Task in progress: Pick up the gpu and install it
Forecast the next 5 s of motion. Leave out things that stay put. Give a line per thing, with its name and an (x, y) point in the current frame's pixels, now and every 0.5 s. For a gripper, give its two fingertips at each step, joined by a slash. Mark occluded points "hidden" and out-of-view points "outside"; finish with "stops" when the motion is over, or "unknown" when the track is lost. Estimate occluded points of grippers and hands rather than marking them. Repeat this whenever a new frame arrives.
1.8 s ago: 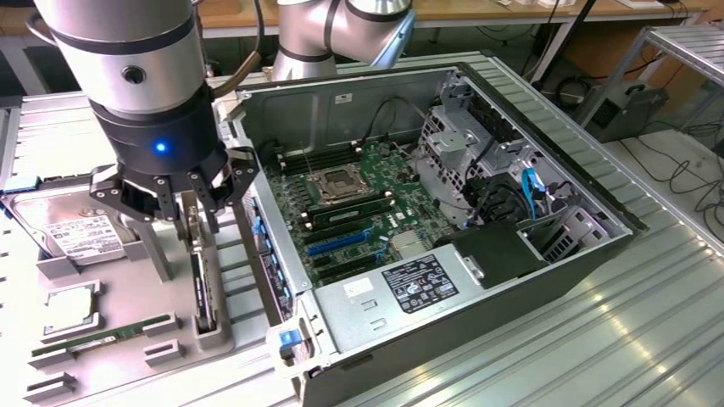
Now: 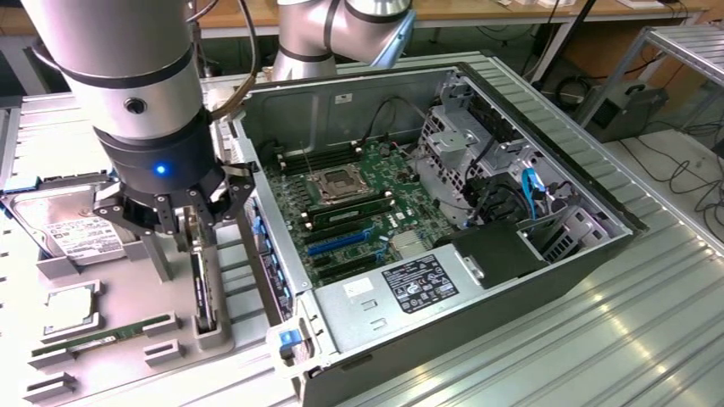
gripper: (212, 239)/(186, 245) (211, 243)/(186, 248) (212, 248)/(187, 253) (213, 252)/(188, 258) (214, 256)/(189, 262) (213, 259)/(189, 265) stops

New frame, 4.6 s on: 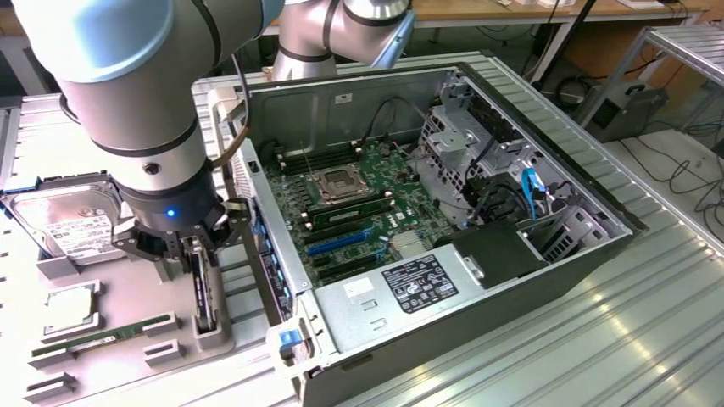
gripper: (213, 261)/(190, 267) (213, 263)/(190, 268) (213, 263)/(190, 268) (209, 264)/(195, 267) (209, 264)/(195, 267) (209, 264)/(195, 267) (207, 259)/(193, 262) (206, 255)/(192, 258) (205, 252)/(191, 255) stops

